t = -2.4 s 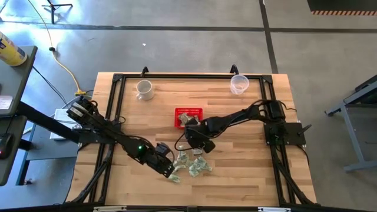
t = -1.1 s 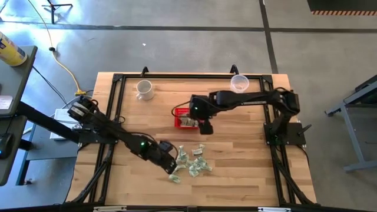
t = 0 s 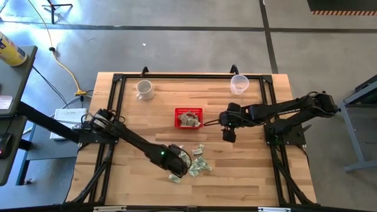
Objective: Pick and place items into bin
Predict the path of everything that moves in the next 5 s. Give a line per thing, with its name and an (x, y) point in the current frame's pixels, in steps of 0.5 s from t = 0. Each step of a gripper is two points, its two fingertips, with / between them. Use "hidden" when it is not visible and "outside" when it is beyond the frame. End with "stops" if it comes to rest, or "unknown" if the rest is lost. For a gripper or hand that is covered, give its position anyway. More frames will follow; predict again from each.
pale green packet: (197, 152) (197, 152) (197, 152) (197, 152) hidden hidden hidden hidden (190, 117) stops
robot's left gripper: (169, 162)/(177, 167) (167, 164)/(173, 169) (168, 164)/(169, 164) (184, 123)/(184, 124) (182, 119)/(186, 124) (172, 145)/(178, 151) (167, 159)/(172, 162) (168, 157)/(173, 161) (170, 153)/(175, 156) (176, 150)/(182, 152) (180, 148)/(185, 149)
robot's right gripper: (221, 130)/(223, 119) (219, 127)/(222, 116) (219, 123)/(223, 112) (221, 126)/(224, 115) (215, 138)/(216, 126) (205, 152)/(201, 140) (198, 158)/(195, 147) (195, 150)/(195, 149) (189, 117)/(190, 115) (203, 126)/(204, 115) (215, 131)/(218, 120)

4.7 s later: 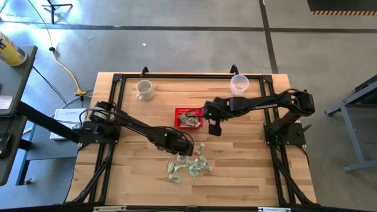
pale green packet: (180, 156) (179, 152) (178, 147) stops
robot's left gripper: (178, 150)/(184, 151) (183, 144)/(184, 144) (184, 138)/(184, 138) (177, 138)/(184, 142) (182, 136)/(188, 139) (184, 136)/(185, 137) (181, 135)/(187, 138) (181, 138)/(184, 139) (187, 136)/(187, 136) (190, 115)/(192, 117) (173, 133)/(180, 139)
robot's right gripper: (209, 126)/(211, 114) (217, 134)/(221, 123) (216, 132)/(220, 122) stops

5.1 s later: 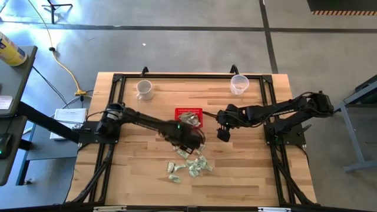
pale green packet: (200, 148) (200, 148) (200, 148) (200, 148) (200, 148) (200, 148) (200, 148) (200, 148) (200, 148) (200, 148) (197, 138)
pale green packet: (176, 145) hidden hidden hidden hidden hidden hidden (187, 117) stops
robot's left gripper: (174, 138)/(182, 143) (171, 148)/(178, 151) (171, 146)/(177, 148) (175, 146)/(175, 146) (180, 134)/(180, 134) (183, 118)/(187, 119) (172, 142)/(179, 145) (177, 153)/(185, 154) (177, 156)/(184, 158) (164, 143)/(171, 147) (155, 142)/(161, 145)
robot's right gripper: (217, 130)/(220, 119) (217, 131)/(220, 120) (217, 130)/(220, 119) (217, 129)/(221, 118) (217, 127)/(221, 116) (218, 128)/(222, 117) (218, 129)/(222, 118) (218, 129)/(222, 118) (213, 149)/(209, 137) (204, 154)/(199, 142) (202, 151)/(199, 141)

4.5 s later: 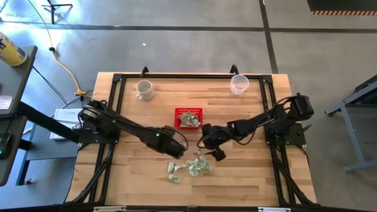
pale green packet: (200, 148) (197, 138) (194, 128) (192, 121) (192, 118) (191, 116) (190, 117) hidden (195, 115) stops
robot's left gripper: (164, 143)/(171, 147) (155, 142)/(161, 145) (159, 142)/(165, 146) (169, 148)/(175, 151) (173, 154)/(182, 154) (176, 155)/(182, 156) (178, 149)/(183, 151) (177, 150)/(181, 151) (177, 149)/(181, 151) (176, 151)/(180, 151) (175, 152)/(183, 151)
robot's right gripper: (204, 154)/(199, 142) (202, 151)/(199, 141) (201, 144)/(201, 143) (193, 117)/(193, 116) (193, 119)/(195, 110) (192, 114)/(192, 114) (188, 116)/(188, 116) (189, 111)/(189, 111) (195, 111)/(195, 111) (205, 116)/(205, 114) (229, 126)/(232, 120)

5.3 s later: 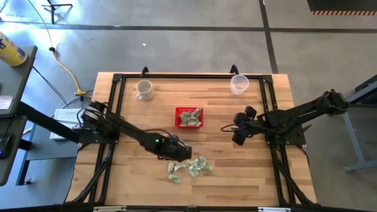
pale green packet: (181, 143) hidden hidden hidden hidden (181, 143) hidden hidden hidden (197, 133) hidden
pale green packet: hidden hidden hidden hidden hidden (177, 142) hidden hidden hidden hidden (191, 112)
robot's left gripper: (179, 156)/(188, 156) (176, 150)/(185, 150) (173, 149)/(181, 150) (175, 141)/(175, 141) (179, 130)/(179, 130) (169, 138)/(178, 139) (170, 138)/(175, 138) (178, 135)/(179, 135) (185, 110)/(185, 110) (186, 109)/(189, 110) (182, 126)/(185, 129)
robot's right gripper: (231, 128)/(234, 121) (231, 127)/(234, 119) (230, 126)/(234, 119) (230, 123)/(234, 116) (230, 123)/(234, 116) (230, 122)/(234, 115) (229, 122)/(233, 115) (229, 122)/(233, 115) (229, 122)/(233, 115) (229, 122)/(233, 115) (222, 134)/(224, 126)

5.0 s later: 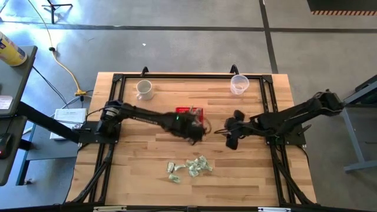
pale green packet: hidden (197, 133) hidden hidden hidden hidden hidden hidden hidden hidden (188, 118)
robot's left gripper: (182, 126)/(185, 129) (161, 127)/(163, 129) (153, 126)/(153, 127) (151, 125)/(152, 126) (152, 125)/(153, 126) (151, 132)/(152, 133) stops
robot's right gripper: (222, 134)/(224, 126) (201, 143)/(203, 135) (194, 138)/(199, 133) (197, 136)/(198, 135) (184, 142)/(184, 142) (190, 114)/(190, 114) (194, 111)/(196, 108) (189, 113)/(190, 113) (180, 116)/(181, 116) (186, 117)/(187, 115) (190, 137)/(191, 135)

